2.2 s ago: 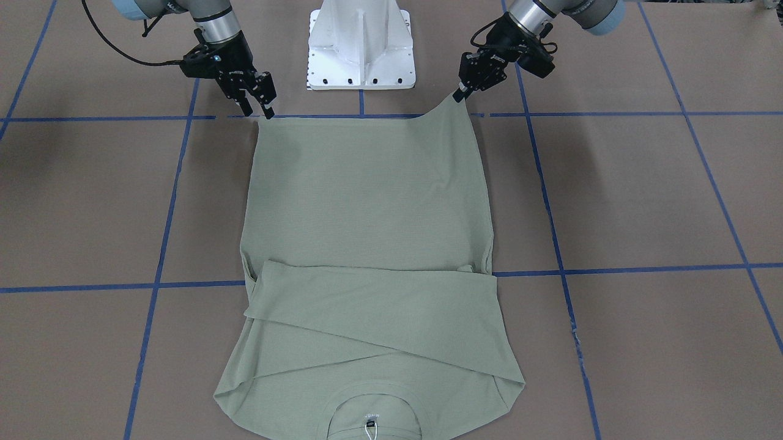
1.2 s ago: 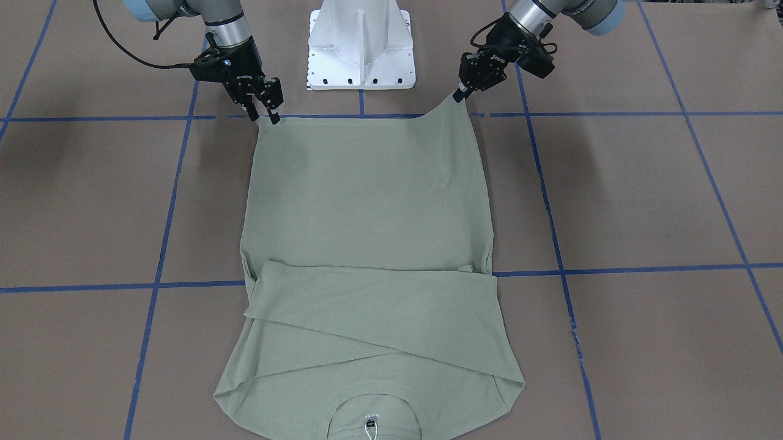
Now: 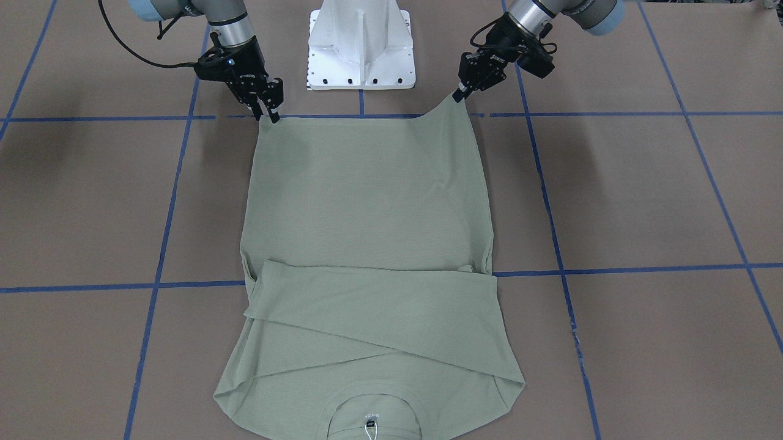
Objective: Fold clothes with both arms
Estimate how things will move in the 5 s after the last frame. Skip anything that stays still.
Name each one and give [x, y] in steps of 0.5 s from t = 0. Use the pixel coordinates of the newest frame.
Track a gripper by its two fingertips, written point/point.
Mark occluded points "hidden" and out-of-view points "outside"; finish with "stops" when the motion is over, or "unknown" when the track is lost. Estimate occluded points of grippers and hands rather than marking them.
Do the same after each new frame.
green long-sleeved shirt: [371, 284] [371, 284] [369, 244] [366, 199] [369, 201] [374, 222] [379, 244] [380, 251] stops
robot's left gripper: [456, 102]/[455, 102] [455, 102]/[454, 101] [449, 52]/[448, 52] outside [456, 121]/[455, 121] [520, 206]/[518, 205] [532, 268]/[530, 268] [516, 272]/[514, 272] [509, 264]/[502, 264] [526, 206]/[486, 197] [494, 175]/[462, 171]
robot's right gripper: [278, 123]/[261, 121] [268, 123]/[267, 123] [246, 69]/[244, 69] [233, 29]/[232, 29] [232, 130]/[230, 130] [249, 212]/[247, 212] [256, 281]/[254, 281] [242, 315]/[241, 314] [251, 319]/[232, 318] [267, 315]/[214, 312] [265, 314]/[212, 311]

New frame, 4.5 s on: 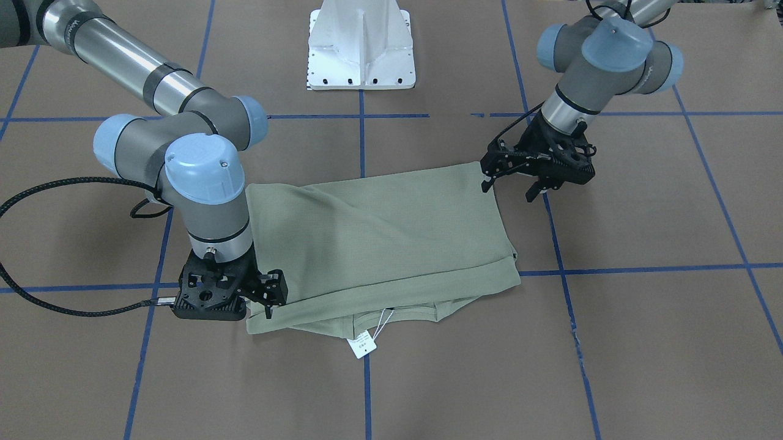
green long-sleeved shirt: [377, 251] [377, 251] [377, 251] [377, 251] [377, 251] [382, 249] [388, 248] [408, 257] [451, 284] [471, 298] [484, 307]
robot's left gripper: [525, 201]/[484, 192] [493, 175]/[461, 171] [490, 183]/[468, 183] [489, 182]/[467, 182] [488, 178]/[466, 178] [478, 174]/[463, 174] [471, 172]/[470, 172] [521, 200]/[520, 200] [585, 296]/[583, 296] [616, 379]/[614, 379] [641, 373]/[606, 363]
robot's right gripper: [267, 315]/[214, 312] [265, 313]/[211, 311] [263, 313]/[210, 311] [262, 314]/[209, 312] [261, 312]/[208, 310] [260, 312]/[208, 309] [260, 312]/[207, 309] [260, 311]/[208, 309] [261, 311]/[208, 309] [266, 308]/[213, 307] [324, 307]/[273, 300]

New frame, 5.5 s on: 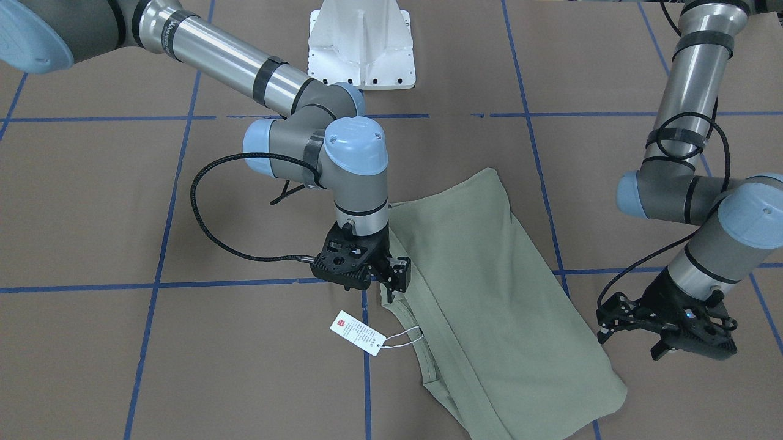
green long-sleeved shirt: [497, 317] [497, 317] [497, 317] [497, 317] [497, 317] [497, 317] [497, 317] [497, 317] [484, 311] [440, 290] [397, 270]
robot's right gripper: [389, 300]/[349, 288] [399, 295]/[363, 285] [403, 295]/[371, 287] [403, 294]/[372, 287] [401, 293]/[374, 287] [399, 293]/[376, 288] [399, 292]/[378, 288] [393, 291]/[384, 289] [392, 282]/[391, 282] [349, 247]/[349, 247] [308, 201]/[307, 201]

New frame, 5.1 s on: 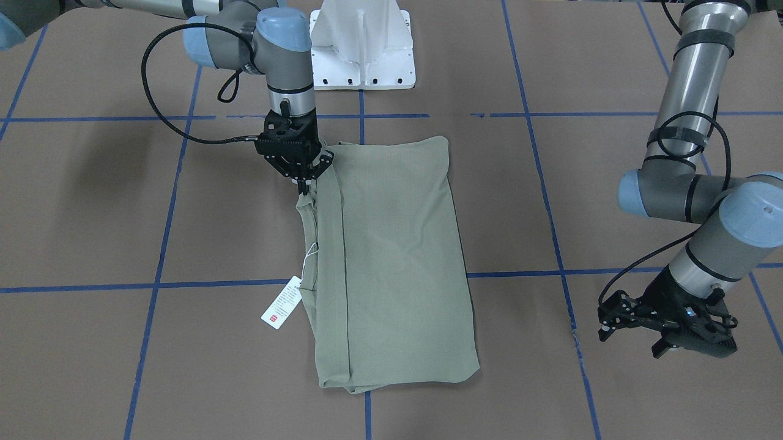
robot's left gripper: [651, 353]/[602, 337] [648, 351]/[598, 335] [591, 290]/[549, 278] [501, 178]/[468, 168] [463, 151]/[437, 149] [448, 145]/[425, 145] [441, 146]/[423, 147] [437, 146]/[423, 147] [423, 141]/[421, 141] stops
robot's right gripper: [305, 195]/[305, 195] [311, 184]/[296, 183] [323, 178]/[283, 177] [326, 166]/[286, 168] [327, 166]/[287, 168] [327, 165]/[288, 168] [328, 165]/[288, 167] [327, 167]/[288, 168] [328, 167]/[292, 158] [342, 165]/[312, 151] [347, 158]/[318, 144]

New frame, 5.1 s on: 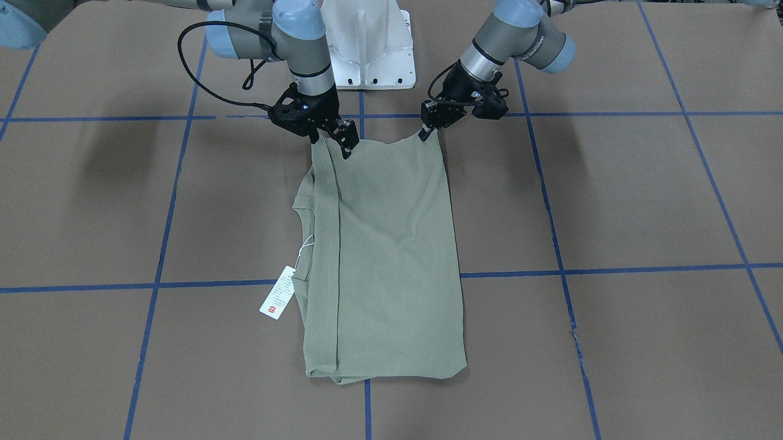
green long-sleeved shirt: [382, 260] [382, 260] [382, 260] [382, 260] [382, 260] [380, 235] [379, 205] [380, 201] [384, 210] [387, 217] [388, 220]
robot's left gripper: [422, 140]/[421, 140] [422, 140]/[421, 140] [423, 140]/[422, 140] [422, 141]/[421, 141] [422, 140]/[421, 140] [422, 140]/[421, 140] [413, 98]/[411, 98] [410, 41]/[408, 40] [422, 128]/[420, 127] [458, 217]/[456, 217] [469, 248]/[467, 249]
robot's right gripper: [347, 157]/[317, 144] [347, 158]/[319, 145] [345, 162]/[322, 150] [345, 162]/[324, 150] [343, 160]/[329, 152] [338, 157]/[335, 155] [334, 126]/[331, 125] [320, 86]/[317, 85] [329, 167]/[325, 165] [342, 233]/[338, 231] [349, 255]/[345, 253]

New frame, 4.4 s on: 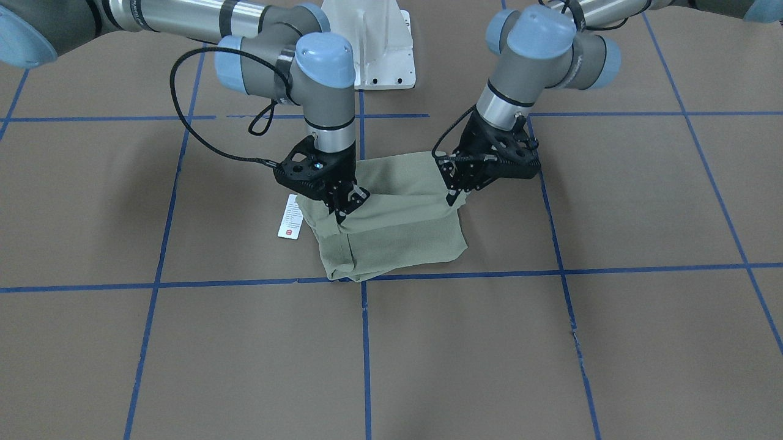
green long-sleeved shirt: [387, 216] [388, 219] [389, 222] [389, 224] [389, 224] [387, 229] [384, 236] [382, 242] stops
robot's left gripper: [452, 204]/[450, 203] [468, 246]/[467, 246] [472, 245]/[454, 244] [506, 243]/[463, 233] [511, 244]/[468, 234] [511, 243]/[468, 233] [510, 242]/[467, 232] [510, 242]/[467, 232] [537, 243]/[493, 232] [717, 227]/[657, 212] outside
robot's right gripper: [340, 222]/[336, 220] [349, 254]/[345, 252] [362, 255]/[342, 249] [397, 220]/[354, 211] [395, 212]/[353, 207] [370, 248]/[327, 241] [309, 316]/[261, 306] [313, 330]/[261, 322] [271, 334]/[213, 329] [62, 316]/outside outside

